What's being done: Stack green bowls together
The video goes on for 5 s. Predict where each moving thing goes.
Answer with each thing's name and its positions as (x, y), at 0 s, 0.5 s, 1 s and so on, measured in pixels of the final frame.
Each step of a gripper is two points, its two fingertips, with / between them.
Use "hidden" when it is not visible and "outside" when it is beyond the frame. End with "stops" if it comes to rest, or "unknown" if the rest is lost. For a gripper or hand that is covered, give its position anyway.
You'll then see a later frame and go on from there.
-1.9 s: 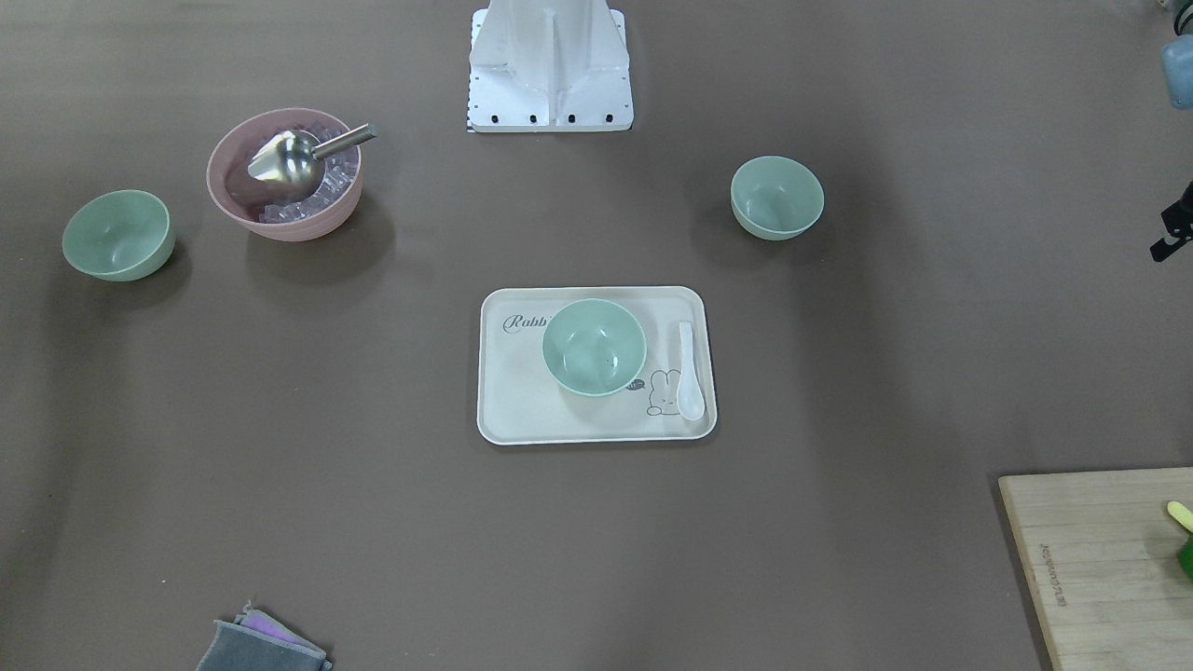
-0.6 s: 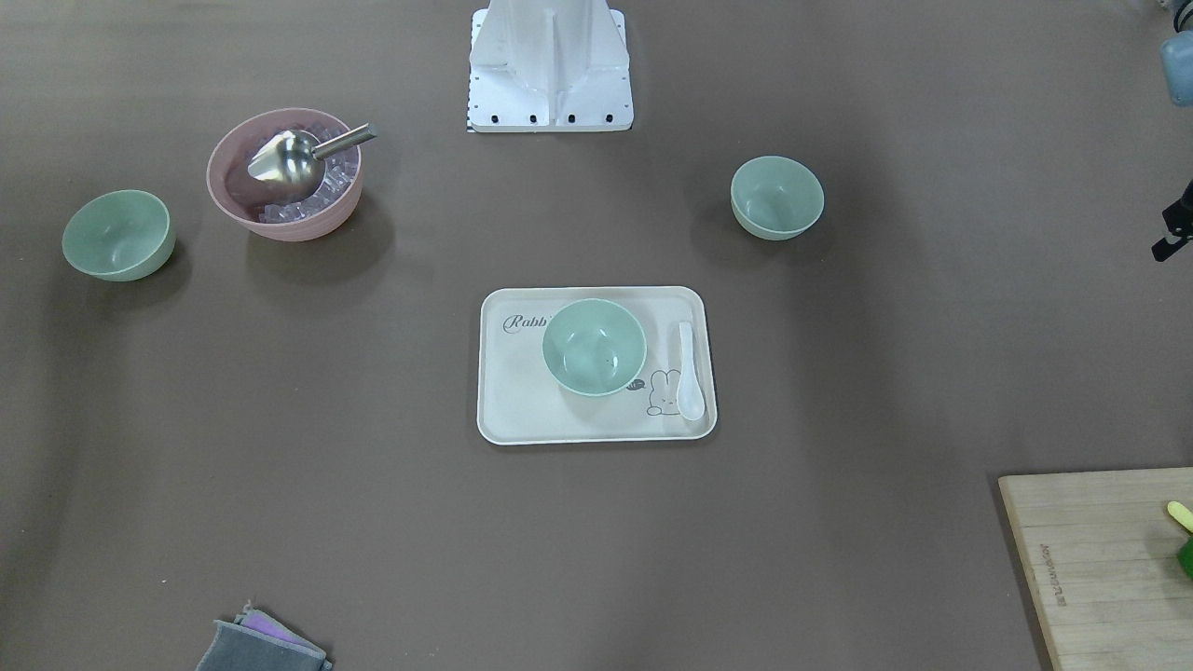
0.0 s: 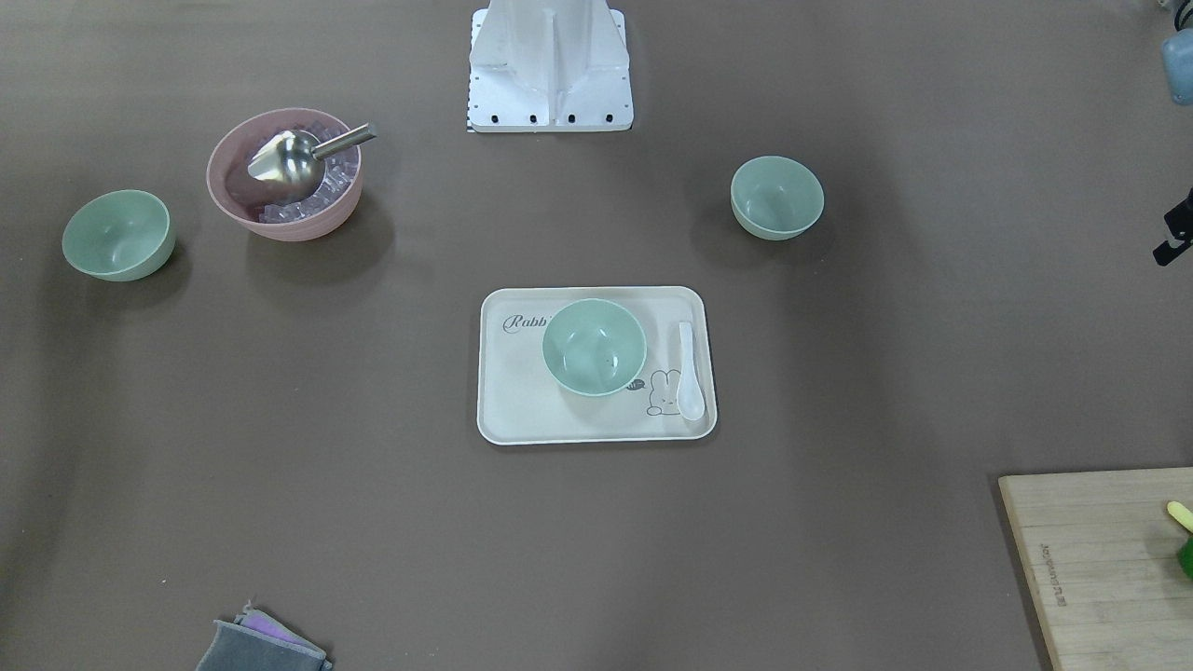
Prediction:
green bowl: (117, 235) (117, 235) (117, 235) (117, 235) (117, 235) (119, 236) (126, 242) (136, 250) (202, 294) (309, 311) (453, 288)
robot's left gripper: outside/(1161, 261) outside/(1160, 261) outside/(1135, 267) (1111, 272)/(1050, 269) (1026, 271)/(966, 270) (1010, 271)/(950, 270) (1009, 272)/(950, 272) (975, 266)/(915, 269) (877, 237)/(821, 242) (838, 201)/(788, 201) (819, 196)/(791, 196)
robot's right gripper: outside outside outside (47, 297)/outside (84, 243)/(21, 262) (87, 241)/(30, 260) (85, 255)/(59, 264) (95, 279)/(92, 280) (135, 335)/(131, 336) (254, 333)/(250, 335) (411, 300)/(407, 301)

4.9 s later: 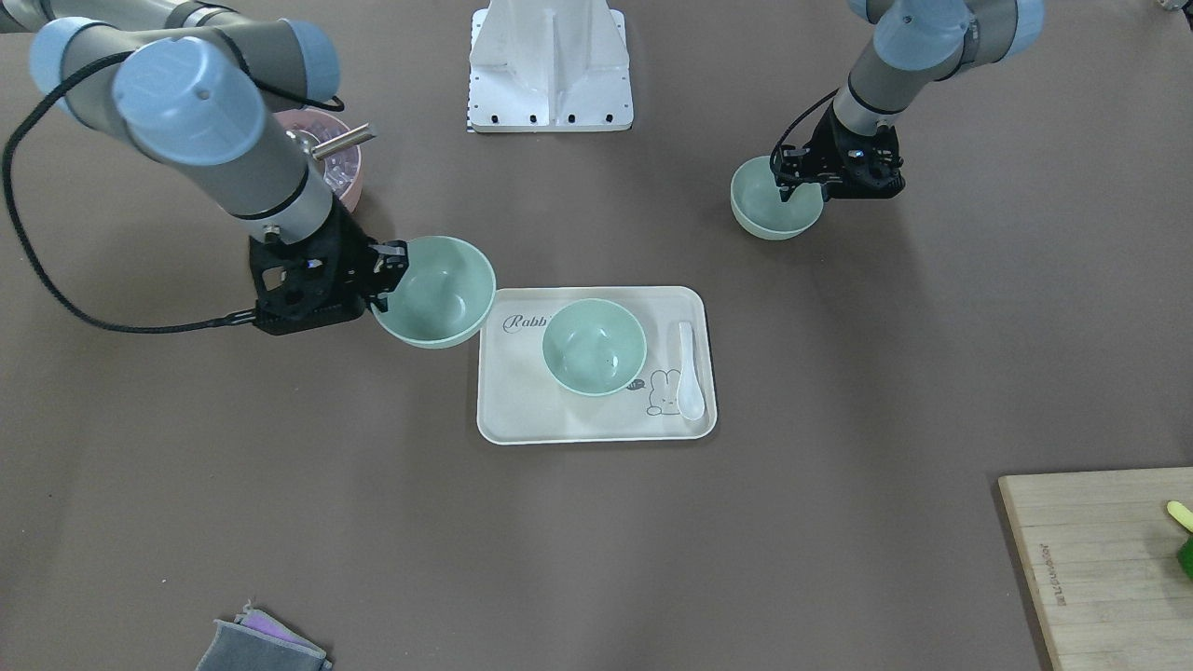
green bowl: (432, 293) (508, 276) (545, 290) (577, 308) (593, 323) (583, 333) (573, 344) stops
green bowl: (775, 198) (765, 194) (762, 196) (760, 198) (755, 199) (747, 198) (739, 198) (682, 237) (619, 281) (588, 310) (579, 324)
robot's left gripper: (825, 195)/(785, 195) (820, 197)/(796, 198) (830, 196)/(792, 196) (806, 194)/(804, 194) (805, 193)/(803, 193) (804, 193)/(802, 193) (784, 193)/(782, 193) (733, 234)/(731, 234) (667, 277)/(665, 277) (641, 302)/(639, 302) (656, 316)/(624, 318)
robot's right gripper: (380, 309)/(376, 310) (460, 290)/(457, 290) (494, 298)/(491, 299) (533, 327)/(529, 327) (548, 342)/(545, 342) (540, 360)/(520, 364) (494, 340)/(425, 350) (356, 333)/(282, 346) (179, 344)/(101, 363) (91, 340)/(10, 360) (71, 340)/outside

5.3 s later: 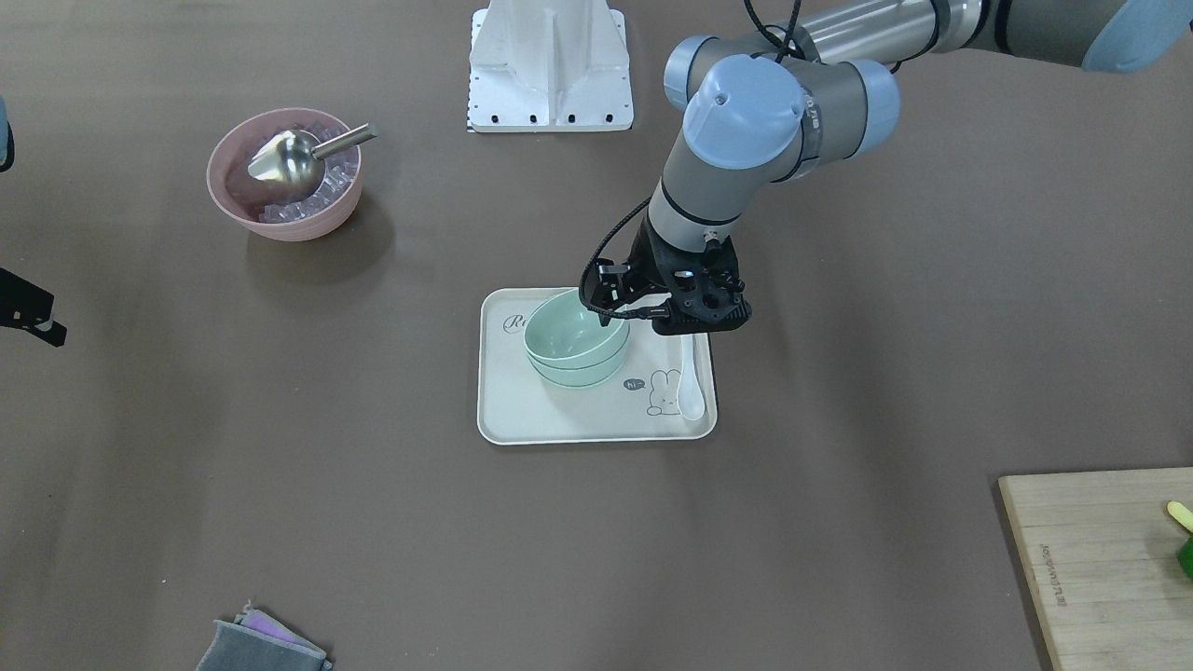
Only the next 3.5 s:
robot's left gripper: (663, 316)/(611, 319) (709, 324)/(635, 327) (940, 314)/(856, 301) outside/(1126, 257) outside outside outside outside
robot's right gripper: (64, 339)/outside outside outside outside outside outside outside outside

